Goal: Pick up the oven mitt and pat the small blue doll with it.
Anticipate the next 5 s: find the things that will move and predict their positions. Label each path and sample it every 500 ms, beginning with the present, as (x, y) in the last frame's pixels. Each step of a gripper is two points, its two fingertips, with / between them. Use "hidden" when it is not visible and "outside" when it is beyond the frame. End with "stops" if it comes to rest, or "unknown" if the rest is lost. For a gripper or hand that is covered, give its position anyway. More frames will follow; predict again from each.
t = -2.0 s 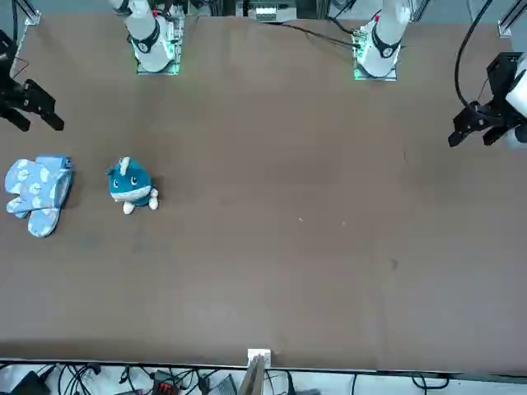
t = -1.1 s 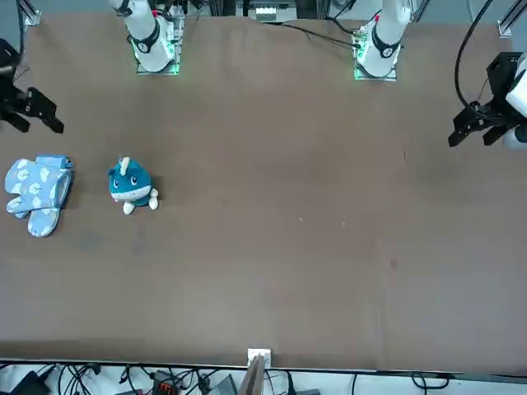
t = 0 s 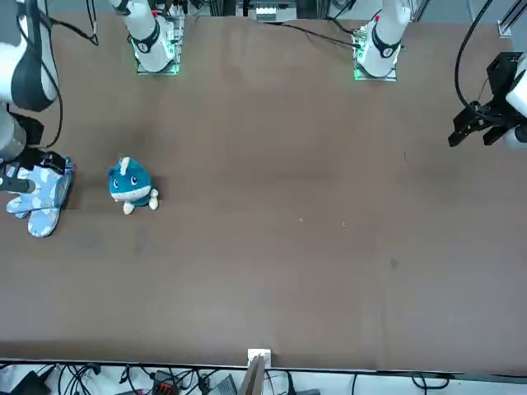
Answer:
blue patterned oven mitt: (36, 184) (36, 184) (36, 184) (36, 184) (36, 184) (36, 184) (36, 184) (36, 184) (38, 182) (42, 179) (46, 177)
left gripper: (63, 173)/(30, 170) (65, 186)/(32, 183) (70, 194)/(38, 191) (71, 193)/(40, 190) (72, 195)/(42, 191) (69, 193)/(44, 190) (63, 188)/(46, 187) (58, 187)/(51, 186) (60, 185)/(54, 184) (55, 176)/(49, 176) (49, 167)/(43, 167)

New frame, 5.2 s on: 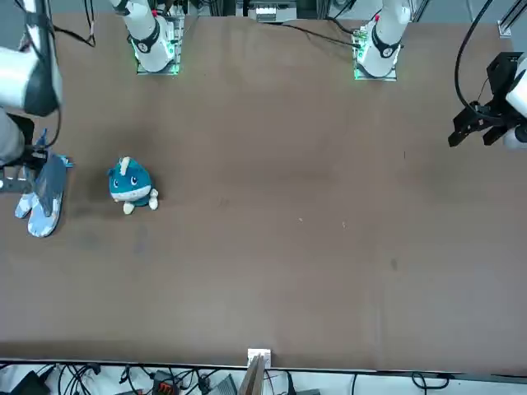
blue patterned oven mitt: (48, 175) (74, 171) (89, 179) (89, 196) (77, 194) (92, 176) (97, 183) (84, 197) (86, 192) (89, 188) (73, 183)
left gripper: (46, 162)/(40, 163) (61, 159)/(56, 161) (80, 169)/(75, 172) (82, 186)/(78, 189) (68, 184)/(64, 188) (84, 172)/(80, 175) (93, 180)/(89, 183) (73, 188)/(69, 192) (78, 185)/(73, 189) (82, 182)/(78, 186) (67, 178)/(62, 181)

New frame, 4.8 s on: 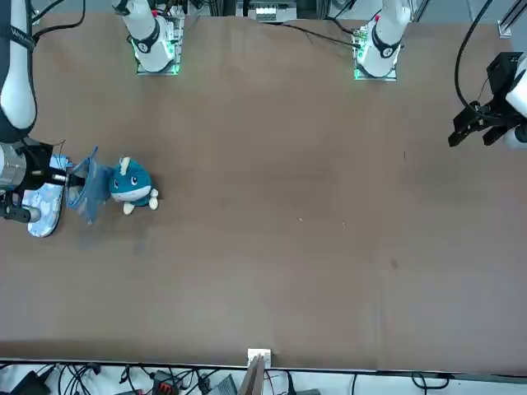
blue patterned oven mitt: (90, 186) (55, 181) (23, 173) (3, 165) (4, 171) hidden (12, 183) (21, 182) (28, 183) (34, 184) (34, 184)
left gripper: (84, 181)/(80, 184) (49, 174)/(45, 178) (23, 169)/(19, 173) outside outside outside (30, 177)/(25, 178) (42, 181)/(36, 181) (49, 183)/(43, 183) (63, 183)/(41, 185) (61, 187)/(31, 187)

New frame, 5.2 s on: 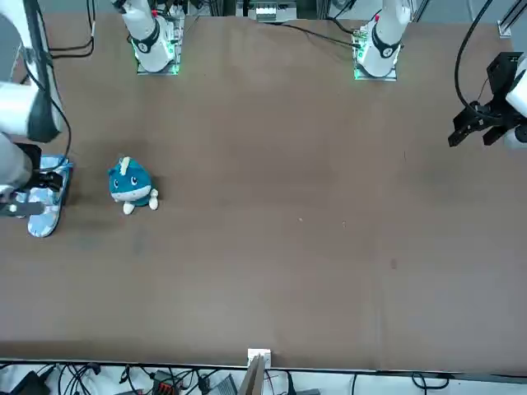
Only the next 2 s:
left gripper: (60, 188)/(26, 188) (54, 174)/(19, 174) (47, 159)/(12, 160) (53, 137)/(17, 139) (61, 121)/(27, 123)

